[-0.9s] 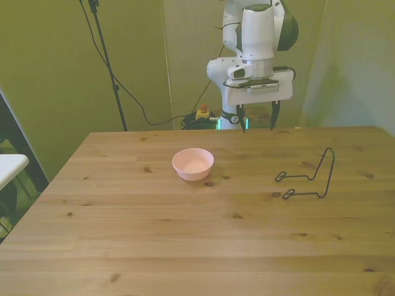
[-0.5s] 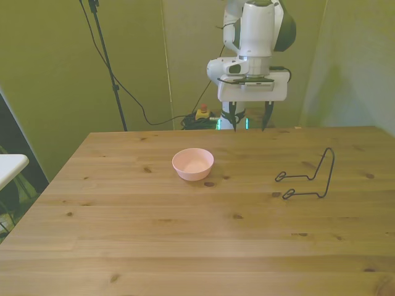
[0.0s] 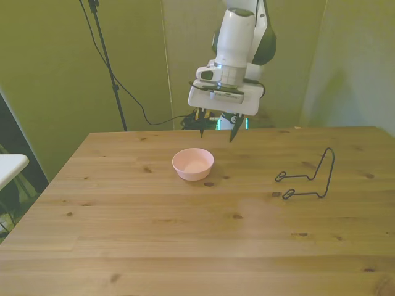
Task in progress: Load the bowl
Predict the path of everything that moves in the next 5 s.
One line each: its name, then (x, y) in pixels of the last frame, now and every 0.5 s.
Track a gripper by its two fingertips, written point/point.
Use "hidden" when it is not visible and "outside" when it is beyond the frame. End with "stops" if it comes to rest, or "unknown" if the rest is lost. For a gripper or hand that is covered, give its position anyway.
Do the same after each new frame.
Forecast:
pink bowl: (193, 164) (193, 164) (193, 164) (194, 164) (200, 165) (233, 164) (272, 160) (299, 159) (305, 165) (309, 168) (309, 170)
gripper: (204, 134)/(230, 138) (197, 156)/(222, 161) (196, 165)/(221, 171) (205, 169)/(220, 172) (214, 170)/(220, 171) (256, 158)/(256, 158) (300, 147)/(300, 147) (315, 142)/(315, 142) (317, 150)/(317, 150) (320, 151)/(320, 151) (319, 152)/(319, 152)

